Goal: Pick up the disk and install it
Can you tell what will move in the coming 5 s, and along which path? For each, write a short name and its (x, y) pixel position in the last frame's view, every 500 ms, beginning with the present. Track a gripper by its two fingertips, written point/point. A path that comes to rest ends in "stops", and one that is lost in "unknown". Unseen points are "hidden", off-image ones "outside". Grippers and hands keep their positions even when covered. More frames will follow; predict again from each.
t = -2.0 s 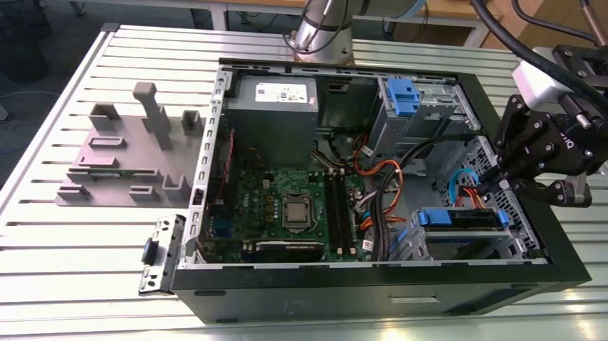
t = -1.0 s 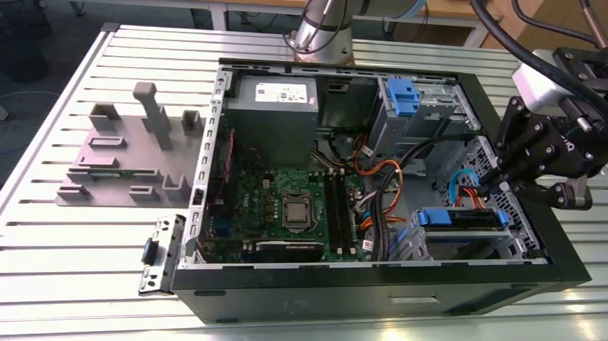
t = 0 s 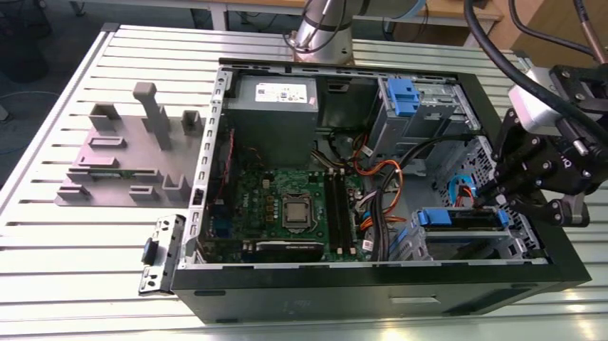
gripper: (484, 195)/(485, 200) (479, 197)/(481, 202) (475, 198)/(476, 203) (473, 198)/(474, 202) (472, 197)/(473, 201) (472, 199)/(473, 204) (472, 201)/(473, 205) (472, 202)/(473, 206) stops

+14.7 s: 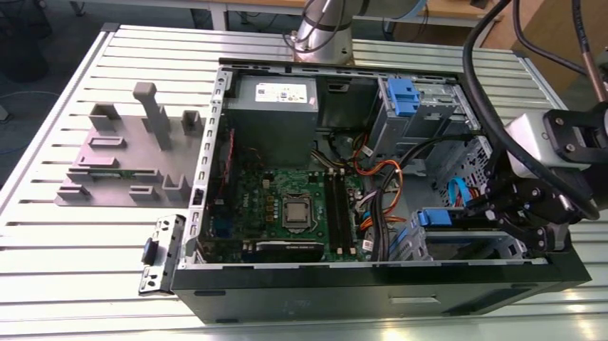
gripper: (474, 207)/(476, 212) (474, 208)/(475, 212) (474, 208)/(475, 213) (474, 208)/(475, 212) (477, 205)/(478, 210) (477, 205)/(479, 210) (477, 202)/(479, 213) (477, 202)/(479, 213) (476, 199)/(480, 215) (475, 196)/(479, 212) (473, 192)/(477, 208)

